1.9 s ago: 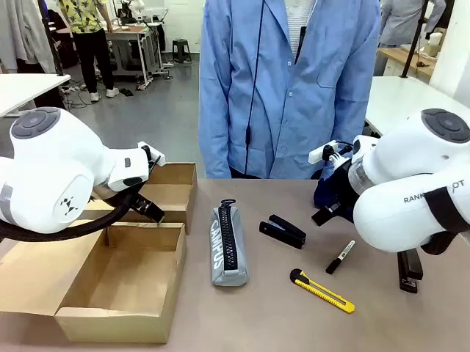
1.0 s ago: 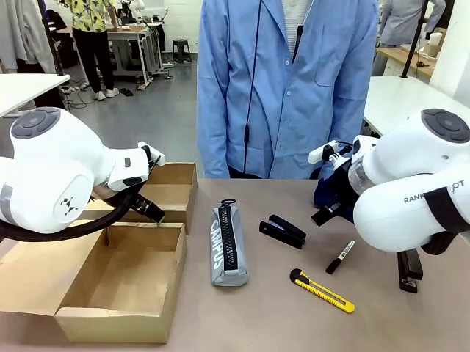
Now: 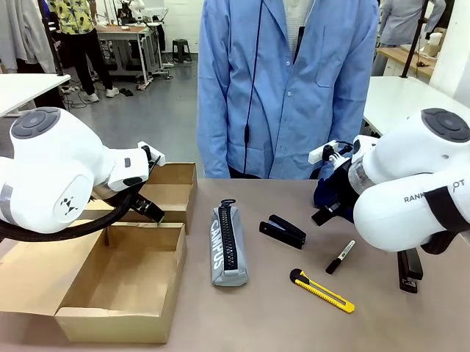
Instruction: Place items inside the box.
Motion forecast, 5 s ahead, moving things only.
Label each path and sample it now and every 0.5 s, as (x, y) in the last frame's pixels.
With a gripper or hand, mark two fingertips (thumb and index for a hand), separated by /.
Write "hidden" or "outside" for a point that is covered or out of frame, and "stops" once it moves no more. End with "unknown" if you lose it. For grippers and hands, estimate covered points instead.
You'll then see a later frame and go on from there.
black stapler: (410, 268) (410, 268) (410, 268) (410, 268) (410, 268) (410, 268) (410, 268) (377, 221) (323, 178) (237, 160) (172, 166)
hand on the left: outside outside outside outside outside outside outside outside (226, 168)/(219, 173) (206, 160)/(194, 166) (180, 169)/(167, 178)
hand on the right: outside outside outside outside outside outside (391, 264)/(424, 281) (361, 225)/(381, 236) (320, 183)/(328, 192) (286, 155)/(287, 168) (282, 154)/(283, 165)
robot's left gripper: (161, 220)/(137, 205) (140, 180)/(113, 173) outside outside outside outside stops
robot's right gripper: (338, 205)/(314, 221) (376, 169)/(346, 178) outside outside outside outside outside outside outside (459, 224)/(437, 211) (404, 234)/(380, 229)

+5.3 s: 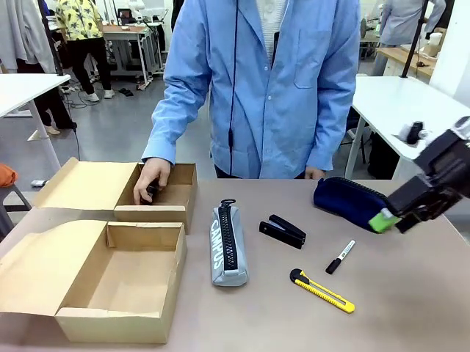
gray zippered pencil case: (229, 244) (229, 244) (229, 244) (229, 244) (230, 245) (230, 245) (230, 246) (234, 258) (247, 286) (230, 284) (210, 287)
navy zippered pencil case: (356, 205) (356, 205) (356, 205) (356, 205) (356, 205) (356, 205) (356, 205) (356, 205) (343, 190) hidden hidden
hand on the left: (161, 188)/(151, 201) (168, 164)/(148, 175) outside outside outside outside outside outside outside outside outside
hand on the right: (307, 177)/(314, 180) outside outside outside outside outside outside (346, 196)/(383, 200) outside outside outside
robot's right gripper: (389, 231)/(362, 227) (249, 214)/(208, 215) (254, 222)/(216, 229) (246, 236)/(210, 239) (246, 244)/(220, 246) (240, 245)/(223, 246) (231, 247)/(228, 248) (232, 254)/(229, 255) (249, 280)/(245, 280) (229, 276)/(225, 276) (239, 277)/(235, 277)

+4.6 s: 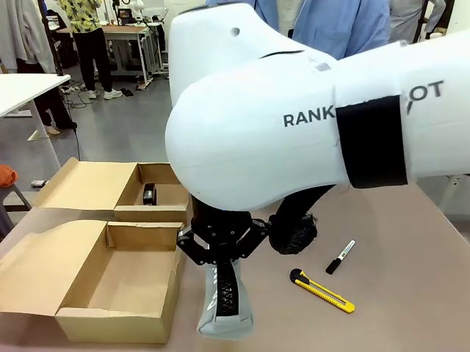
gray zippered pencil case: (225, 283) (206, 288) (171, 289) (122, 277) (117, 273) (117, 268) (117, 269) (117, 274) stops
hand on the right: outside outside (306, 174)/(311, 177) (324, 177)/(330, 180) outside outside outside outside outside outside (300, 166)/(303, 173)
robot's right gripper: (226, 275)/(223, 276) (238, 279)/(235, 279) (175, 280)/(171, 280) (118, 269)/(115, 269) (123, 267)/(119, 267) (118, 265)/(115, 265) (118, 268)/(115, 268) (117, 280)/(114, 280) (132, 278)/(100, 278) (134, 274)/(95, 274) (150, 253)/(105, 251)

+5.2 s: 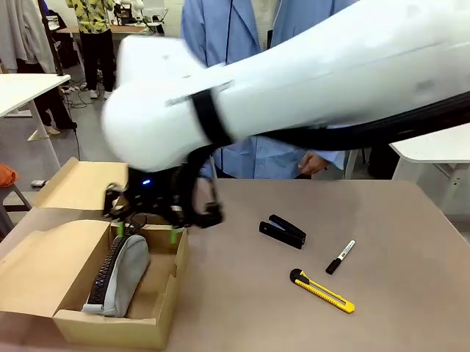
white marker with black cap: (340, 257) (340, 257) (340, 257) (297, 172) (204, 164) (153, 169) (166, 196) stops
hand on the left: outside outside outside outside outside (151, 152)/(144, 160) (178, 156)/(170, 157) (223, 177)/(217, 181) outside outside outside
hand on the right: (300, 166)/(303, 173) (326, 244)/(338, 261) (333, 261)/(341, 277) (291, 169)/(298, 177) (302, 174)/(309, 178) (309, 177)/(316, 179) outside outside outside outside outside
robot's right gripper: (179, 241)/(133, 233) (193, 248)/(146, 237) (200, 245)/(153, 234) (213, 240)/(166, 226) (286, 232)/(243, 201) (408, 218)/(389, 171) (468, 230)/outside (464, 239)/outside (469, 235)/outside (469, 235)/outside (455, 233)/(465, 206)

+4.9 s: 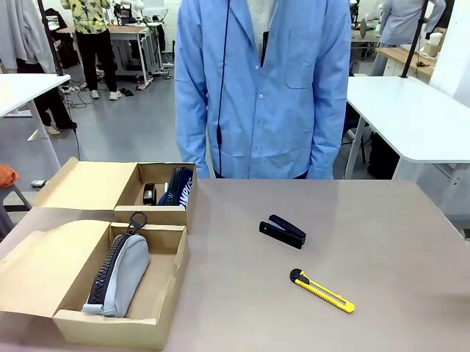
yellow utility knife: (322, 291) (322, 291) (322, 291) (322, 291) (298, 238) (244, 201) (181, 197) (156, 195) stops
hand on the left: outside (239, 161)/(234, 169) (293, 205)/(303, 209) (322, 264)/(336, 280) (307, 237)/(316, 253) (253, 189)/(250, 201) (193, 166)/(179, 175) outside outside outside outside
robot's right gripper: (465, 235)/outside (383, 221)/(370, 215) outside outside outside (406, 190)/(391, 188) (314, 209)/(297, 225) (309, 217)/(292, 233) (301, 230)/(284, 244) (293, 232)/(277, 246) (290, 236)/(279, 245)

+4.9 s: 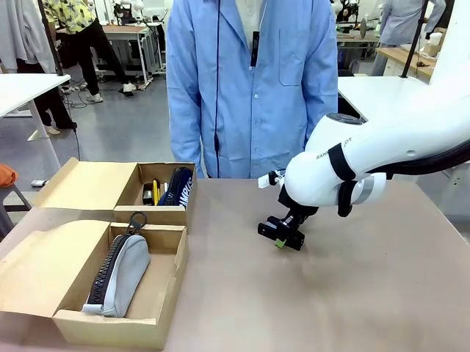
black stapler: (281, 234) (282, 235) (328, 250) (350, 258) (321, 257) (246, 255) (301, 258) (367, 260) (367, 264) (329, 254) (283, 245)
cardboard box with hinged lid: (123, 192) (123, 192) (123, 192) (123, 192) (123, 193) (140, 185) (154, 186) (156, 193) stops
hand on the left: outside outside (211, 179)/(205, 184) (175, 163)/(166, 169) (131, 147)/(125, 160) (134, 117)/(122, 136) (173, 132)/(157, 140) (194, 160)/(182, 161) (196, 162)/(187, 169) (198, 168)/(192, 169) outside
hand on the right: outside outside (295, 168)/(299, 174) (203, 156)/(195, 167) (110, 169)/(99, 190) (111, 151)/(93, 185) (155, 159)/(149, 186) (177, 190)/(184, 204) (179, 202)/(187, 209) (243, 164)/(249, 172) outside
robot's right gripper: (288, 238)/(281, 244) (289, 237)/(281, 244) (323, 251)/(311, 255) (367, 260)/(354, 266) (349, 264)/(333, 268) (212, 271)/(189, 271) (315, 247)/(294, 241) (380, 262)/(357, 252) (373, 270)/(349, 261) (336, 260)/(313, 255) (300, 252)/(278, 244)

